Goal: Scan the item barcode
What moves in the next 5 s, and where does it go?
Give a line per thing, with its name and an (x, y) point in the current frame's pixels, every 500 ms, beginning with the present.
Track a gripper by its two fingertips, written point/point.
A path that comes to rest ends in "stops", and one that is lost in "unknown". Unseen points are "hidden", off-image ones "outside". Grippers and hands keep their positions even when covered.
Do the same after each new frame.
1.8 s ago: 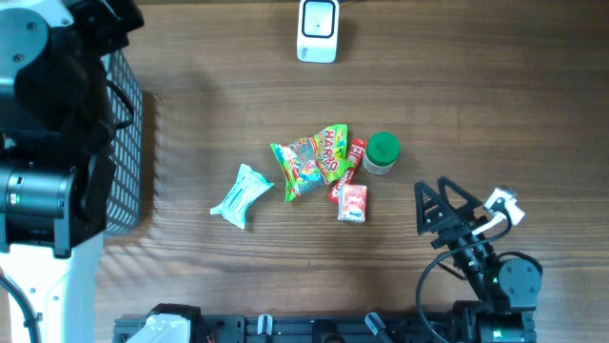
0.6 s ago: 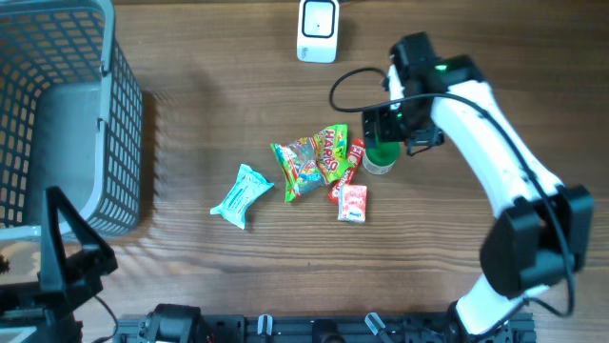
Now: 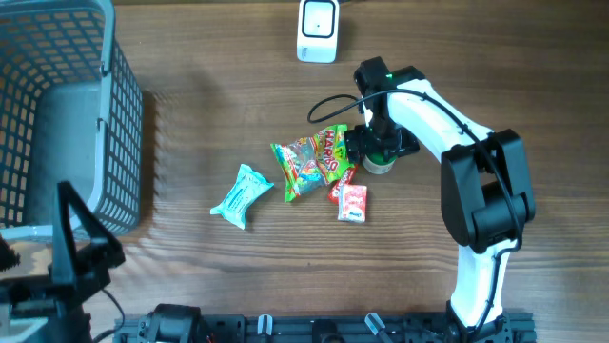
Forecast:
small jar with green lid: (381, 152) (373, 152) (370, 157) (363, 163) (347, 166) (332, 184) (322, 217) (321, 232) (321, 233) stops
robot's left gripper: outside/(64, 183) outside/(49, 203) outside/(48, 203) outside/(40, 239) (19, 229)/(98, 216) (149, 195)/(212, 209) (178, 194)/(230, 207) (181, 203)/(230, 213) stops
robot's right gripper: (354, 161)/(396, 154) (350, 158)/(388, 152) (359, 161)/(387, 157) (346, 168)/(377, 172) (323, 166)/(351, 176) (320, 164)/(350, 173) (325, 160)/(365, 166) (348, 154)/(404, 153) (307, 219)/(355, 232) (301, 230)/(342, 251) (304, 247)/(330, 259)

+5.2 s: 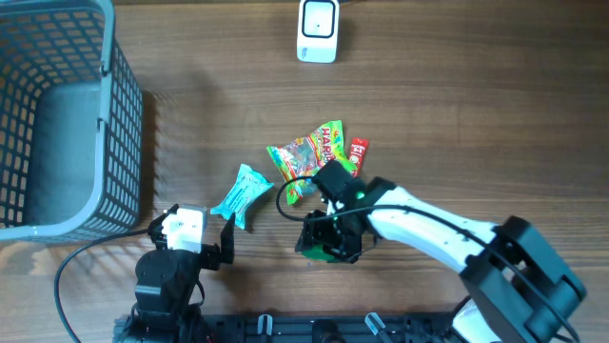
small jar with green lid: (321, 238) (284, 205) (277, 192) (315, 101) (320, 82) (328, 45) (325, 22) (322, 28) (369, 42) (555, 82) (588, 143)
robot's right gripper: (299, 250)/(325, 260) (278, 233)/(275, 225) (276, 224)/(266, 209) (291, 118)/(307, 106) (302, 78)/(325, 74) (316, 43)/(345, 41) (310, 2)/(338, 2) (304, 19)/(329, 21) (335, 27)/(360, 34) (577, 65)/(601, 87) (599, 120)/outside

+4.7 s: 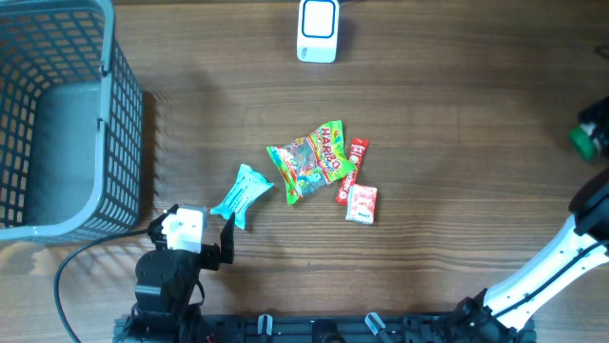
small jar with green lid: (590, 136) (587, 149) (588, 154) stops
small pink tissue packet: (361, 204) (361, 204) (361, 204) (361, 204) (361, 204) (364, 215) (369, 231) (369, 231) (367, 234) (346, 218) (324, 195)
robot's right gripper: (586, 124)/(606, 149) outside (348, 137)/(395, 146) (346, 184)/(381, 192) (330, 195)/(361, 176) (355, 206)/(372, 194) (329, 198)/(368, 182) (347, 226)/(388, 205) (357, 230)/(377, 220) (354, 213)/(356, 213) (334, 189)/(335, 191)

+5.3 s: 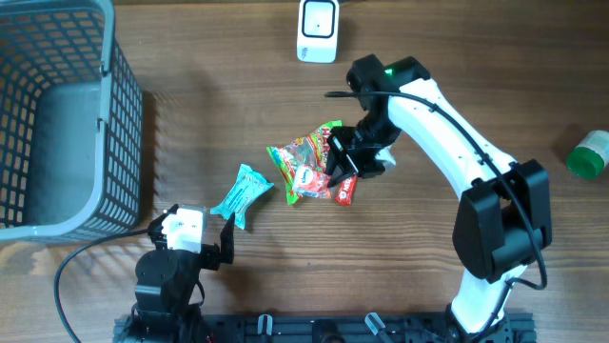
small pink tissue packet: (312, 182) (290, 76) (305, 17) (351, 16) (470, 50) (577, 99) (581, 96) stops
green Haribo candy bag: (310, 161) (310, 161) (310, 161) (310, 161) (310, 161) (310, 161) (310, 161) (314, 156) (317, 151) (316, 155) (296, 143)
robot's right gripper: (328, 182)/(329, 184) (299, 72)/(300, 73) (334, 5)/(335, 6) (324, 12)/(325, 13) (538, 63)/(538, 64) (558, 60)/(584, 96) (309, 130)/(344, 160) (300, 153)/(321, 184) (307, 129)/(329, 165) (312, 134)/(327, 161) (293, 148)/(294, 149)

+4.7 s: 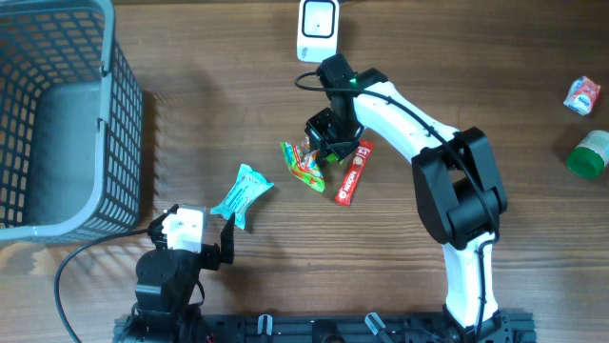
small jar with green lid: (590, 155) (590, 155) (590, 155) (590, 155) (590, 155) (590, 155) (590, 155) (590, 155) (590, 155) (600, 174) (601, 174)
small pink tissue packet: (581, 96) (581, 96) (581, 96) (581, 96) (581, 96) (581, 96) hidden hidden hidden (593, 89) (593, 89)
green Haribo candy bag: (315, 159) (280, 129) (267, 117) (261, 113) (299, 85) (324, 37) (383, 39) (493, 76) (570, 113) (580, 129) (580, 130)
robot's right gripper: (314, 153)/(314, 154) (278, 135)/(279, 135) (256, 119)/(256, 120) (256, 119)/(256, 120) (310, 110)/(311, 110) (327, 19)/(328, 19) (339, 1)/(340, 2) (424, 44)/(425, 44) (557, 85)/(599, 107) (367, 104)/(413, 119) (332, 168)/(361, 175)

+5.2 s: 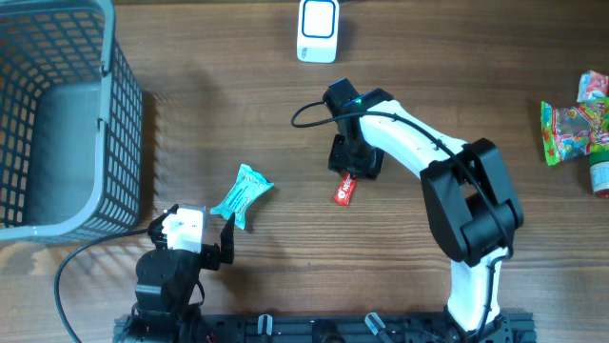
red Nescafe stick sachet: (354, 172) (297, 140) (255, 122) (224, 114) (197, 84) (204, 41) (253, 111) (273, 124) (293, 136) (300, 76) (307, 30)
robot's right gripper: (342, 171)/(363, 176) (312, 156)/(312, 156) (230, 115)/(230, 114) (226, 128)/(226, 127) (188, 80)/(188, 79) (195, 19)/(195, 19) (257, 117)/(257, 117) (278, 131)/(278, 130) (290, 137)/(290, 137) (303, 72)/(304, 72) (304, 30)/(304, 30)

